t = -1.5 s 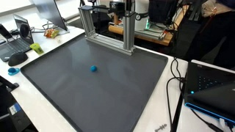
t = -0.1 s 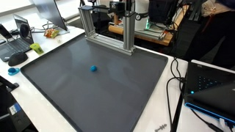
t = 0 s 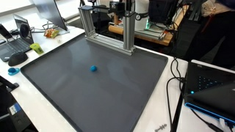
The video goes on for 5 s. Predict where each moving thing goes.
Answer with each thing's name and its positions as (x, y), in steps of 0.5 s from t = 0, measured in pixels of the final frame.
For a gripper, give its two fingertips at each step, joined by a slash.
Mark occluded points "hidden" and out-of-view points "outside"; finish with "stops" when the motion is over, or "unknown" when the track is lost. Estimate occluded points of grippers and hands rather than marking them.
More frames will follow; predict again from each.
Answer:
wooden roller with handle: (116, 25) (116, 25) (116, 25) (116, 25) (116, 25) (116, 25) (116, 25) (116, 25) (115, 25) (113, 25) (106, 27)
gripper: outside/(120, 2) (109, 2)/(121, 5) (109, 3)/(121, 5) (108, 3)/(121, 6) (109, 4)/(121, 6) (110, 6)/(121, 8) (111, 8)/(119, 9) (112, 9)/(118, 10) (112, 9)/(118, 10) (110, 8)/(116, 9) (102, 6)/(108, 8)

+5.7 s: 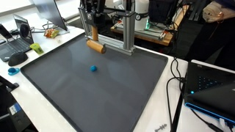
wooden roller with handle: (95, 41) (94, 43) (93, 51) (94, 57) (93, 60) (92, 61) (91, 62) (91, 63) (92, 63) stops
gripper: (90, 20)/(97, 22) (89, 23)/(95, 25) (88, 31)/(94, 34) (89, 41)/(95, 43) (88, 44)/(94, 47) (88, 45)/(93, 48) (87, 47)/(92, 50) (87, 48)/(92, 50) stops

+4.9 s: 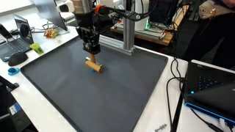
gripper: (88, 48)/(94, 50) (89, 48)/(94, 50) (89, 48)/(95, 50) (88, 49)/(94, 51) (88, 49)/(93, 52) (86, 50)/(92, 53) (86, 52)/(92, 55) (86, 51)/(93, 53) (86, 51)/(94, 52) (86, 51)/(94, 51) (87, 51)/(95, 50)

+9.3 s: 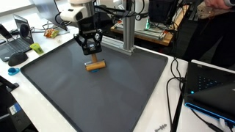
wooden roller with handle: (95, 62) (95, 62) (94, 61) (94, 61) (94, 61) (94, 60) (94, 60) (94, 59) (94, 59) (94, 58) (96, 54)
gripper: (89, 51)/(96, 49) (88, 51)/(96, 49) (88, 50)/(96, 48) (88, 50)/(96, 48) (88, 50)/(96, 48) (87, 49)/(95, 48) (87, 49)/(95, 47) (87, 48)/(95, 47) (87, 47)/(95, 46) (88, 47)/(95, 45) (88, 43)/(95, 42)

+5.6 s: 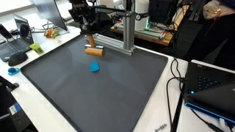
wooden roller with handle: (93, 47) (92, 48) (91, 50) (91, 55) (91, 60) (91, 62) (92, 63) stops
gripper: (85, 31)/(92, 31) (86, 29)/(90, 31) (87, 31)/(88, 34) (88, 32)/(88, 36) (87, 43)/(88, 46) (87, 45)/(88, 49) (88, 46)/(90, 50) stops

